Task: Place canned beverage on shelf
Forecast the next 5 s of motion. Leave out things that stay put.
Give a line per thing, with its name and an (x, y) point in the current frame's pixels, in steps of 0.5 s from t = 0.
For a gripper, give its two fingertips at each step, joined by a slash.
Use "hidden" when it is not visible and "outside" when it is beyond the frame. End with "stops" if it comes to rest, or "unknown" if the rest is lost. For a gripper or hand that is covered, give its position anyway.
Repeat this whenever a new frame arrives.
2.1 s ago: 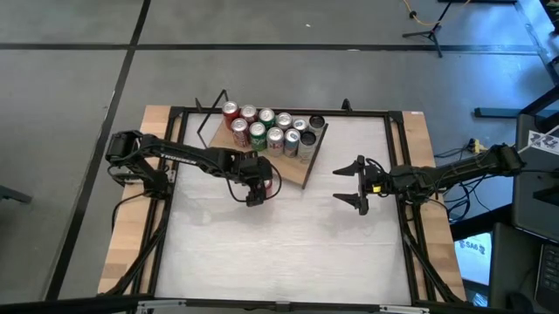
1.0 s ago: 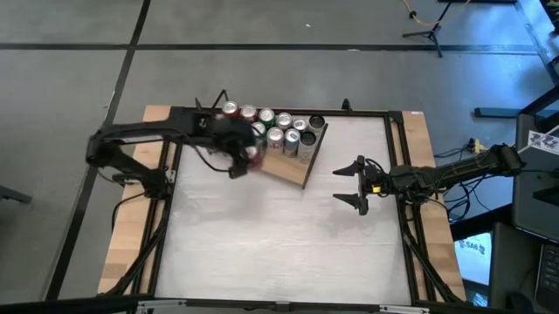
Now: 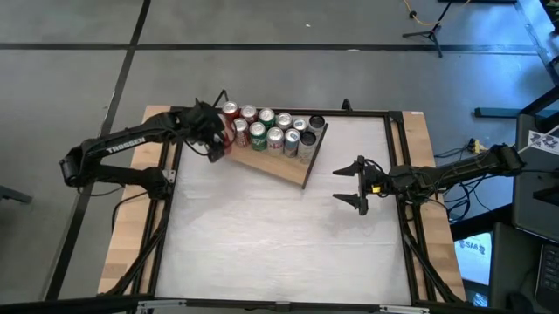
robot's left gripper: (218, 132)/(225, 145) (221, 129)/(228, 141) (220, 129)/(228, 142) (220, 128)/(228, 142) (218, 126)/(228, 141) (219, 118)/(230, 135) (221, 109)/(235, 124) (213, 129)/(226, 140) (230, 156)/(238, 163) (233, 156)/(240, 163) (227, 152)/(235, 158)
robot's right gripper: (333, 194)/(333, 174) (333, 194)/(333, 174) (333, 194)/(333, 174) (333, 194)/(333, 174) (333, 194)/(333, 174) (333, 194)/(333, 174) (333, 194)/(333, 174) (332, 191)/(333, 170) (332, 176)/(333, 156) (341, 173)/(343, 154) (349, 172)/(350, 154)

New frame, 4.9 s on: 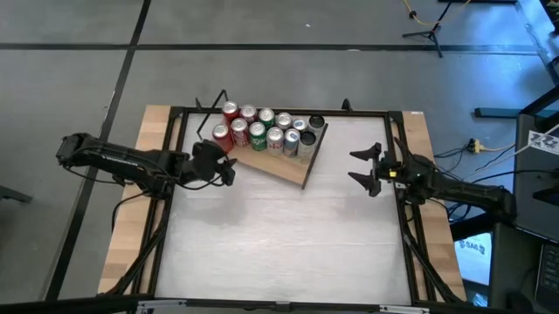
robot's left gripper: (230, 154)/(238, 160) (225, 153)/(229, 155) (224, 150)/(225, 150) (220, 144)/(220, 144) (218, 142)/(218, 142) (221, 145)/(221, 145) (220, 140)/(220, 140) (221, 140)/(221, 140) (224, 149)/(224, 149) (214, 149)/(214, 149) (220, 163)/(220, 163)

